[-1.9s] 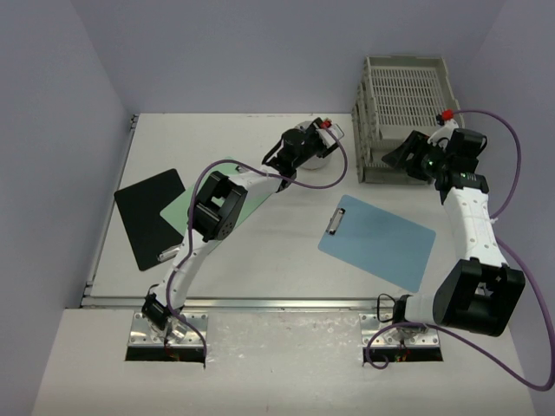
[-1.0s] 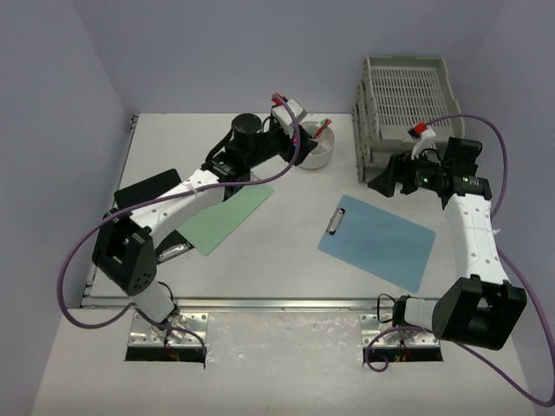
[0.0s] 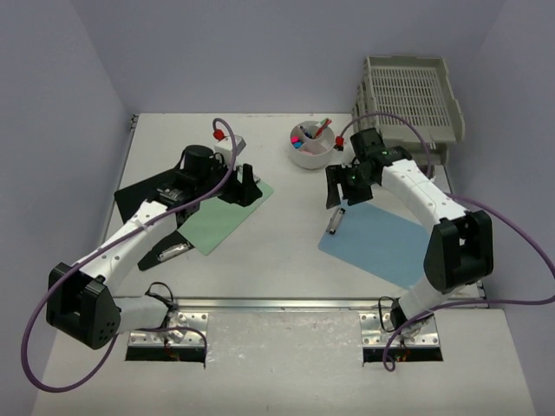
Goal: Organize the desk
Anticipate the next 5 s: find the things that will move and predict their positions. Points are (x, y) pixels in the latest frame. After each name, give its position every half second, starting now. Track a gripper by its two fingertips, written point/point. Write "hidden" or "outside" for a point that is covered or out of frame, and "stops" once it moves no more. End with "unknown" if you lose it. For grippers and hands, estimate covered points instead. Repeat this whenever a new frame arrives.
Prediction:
blue clipboard: (378, 241) (378, 241) (378, 241) (378, 241) (380, 243) (384, 250) (373, 235) (371, 227) (363, 225) (371, 219) (386, 218)
robot's left gripper: (244, 185)/(260, 193) (232, 186)/(250, 192) (224, 186)/(242, 191) (223, 189)/(241, 193) (221, 189)/(239, 193) (223, 190)/(241, 195) (221, 189)/(246, 197) stops
robot's right gripper: (327, 207)/(346, 205) (330, 215)/(347, 220) (324, 217)/(340, 221) (328, 222)/(338, 225) (333, 234)/(338, 236) (338, 250)/(344, 250) (331, 249)/(336, 247) (345, 260)/(349, 255) (349, 268)/(350, 262) (370, 258)/(371, 252) (389, 261)/(389, 256)

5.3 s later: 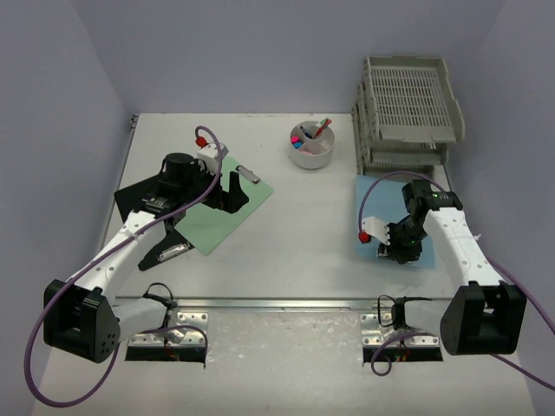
blue clipboard: (395, 221) (401, 210) (401, 200) (400, 186) (403, 180) (401, 172) (400, 162) (398, 155) (397, 151) (396, 149) (397, 158)
grey tiered paper tray: (405, 120) (405, 120) (405, 120) (405, 120) (405, 120) (405, 120) (405, 119) (405, 118) (406, 116) (407, 120) (407, 133)
robot's right gripper: (398, 261)/(397, 255) (408, 254)/(408, 249) (407, 236)/(406, 231) (404, 219)/(403, 214) (410, 217)/(410, 212) (410, 210)/(409, 205) (405, 196)/(404, 191) (400, 190)/(400, 185) (401, 194)/(400, 179) (402, 188)/(402, 170) (399, 206)/(399, 194)

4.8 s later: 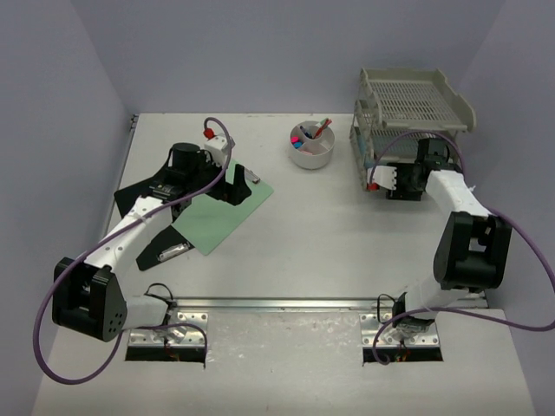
green clipboard: (217, 204) (217, 204) (217, 204) (217, 204) (217, 204) (217, 204) (217, 204) (217, 204) (217, 205) (216, 211) (228, 228)
robot's left gripper: (227, 179)/(250, 192) (227, 181)/(250, 194) (227, 184)/(249, 197) (227, 183)/(250, 196) (219, 183)/(244, 194) (209, 188)/(235, 198) (240, 152)/(238, 179) (254, 168)/(247, 182) (249, 178)/(248, 181) (250, 182)/(250, 182) (271, 227)/(271, 227)
robot's right gripper: (402, 193)/(403, 177) (398, 218)/(398, 205) (396, 226)/(396, 224) (394, 209)/(394, 209) (392, 200)/(392, 198) (385, 217)/(387, 206) (369, 236)/(376, 213) (364, 237)/(375, 212) (363, 234)/(375, 210) (364, 232)/(376, 208) (361, 226)/(375, 200)

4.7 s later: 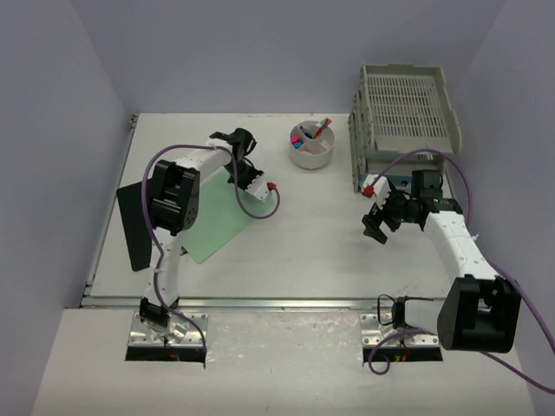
green clipboard: (216, 212) (234, 236) (251, 258) (251, 258) (251, 258) (251, 258) (252, 257) (278, 259) (279, 243) (273, 233) (271, 232)
robot's left gripper: (253, 188)/(253, 188) (276, 232)/(276, 232) (317, 236)/(293, 248) (312, 200)/(297, 220) (192, 161)/(220, 177) (182, 186)/(213, 193) (183, 186)/(214, 192) (185, 186)/(216, 191) (186, 184)/(217, 187) (185, 183)/(217, 186) (204, 186)/(232, 201)
robot's right gripper: (363, 232)/(376, 208) (361, 225)/(375, 200) (360, 231)/(374, 207) (337, 225)/(349, 206) (295, 227)/(310, 216) (289, 239)/(307, 230) (296, 237)/(297, 237) (323, 250)/(327, 250) (325, 260)/(329, 262) (299, 238)/(323, 249) (320, 247)/(317, 219)

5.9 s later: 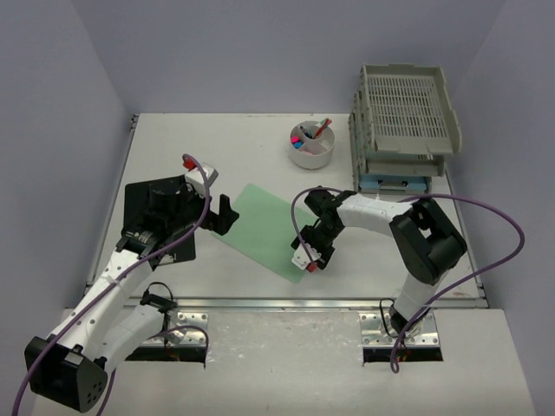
green clipboard: (271, 232) (270, 231) (270, 231) (274, 233) (287, 236) (323, 247) (351, 244) (378, 234) (387, 224) (386, 214) (388, 204)
robot's left gripper: (213, 199)/(237, 215) (212, 198)/(237, 214) (213, 197)/(237, 213) (213, 197)/(237, 213) (215, 198)/(239, 214) (221, 199)/(243, 216) (225, 199)/(246, 217) (223, 196)/(245, 212) (224, 196)/(246, 213) stops
robot's right gripper: (312, 262)/(298, 251) (312, 257)/(300, 248) (318, 256)/(306, 251) (317, 255)/(312, 253) (330, 262)/(325, 259) (356, 285)/(352, 280) (374, 293)/(371, 287) (387, 288)/(385, 282) (393, 279)/(392, 273) (381, 267)/(380, 260) (380, 251)/(380, 245)

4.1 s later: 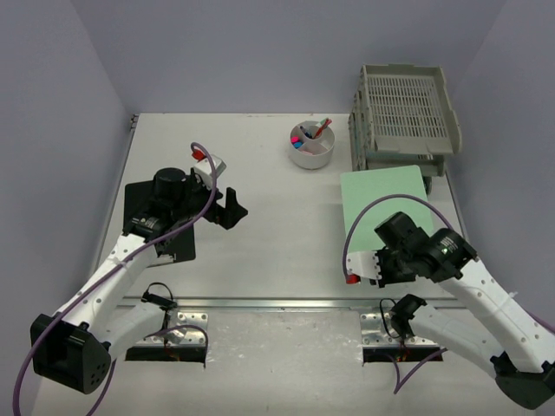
green clipboard: (388, 222) (386, 211) (391, 202) (400, 194) (404, 190) (410, 192) (411, 190) (413, 174) (412, 161) (409, 152) (406, 139)
robot's right gripper: (391, 275)/(389, 268) (378, 262)/(377, 256) (383, 248)/(383, 242) (394, 238)/(394, 232) (403, 237)/(403, 231) (409, 236)/(408, 230) (411, 235)/(410, 229) (411, 221)/(411, 216) (411, 204)/(410, 199) (407, 191)/(406, 186) (403, 178)/(403, 172)

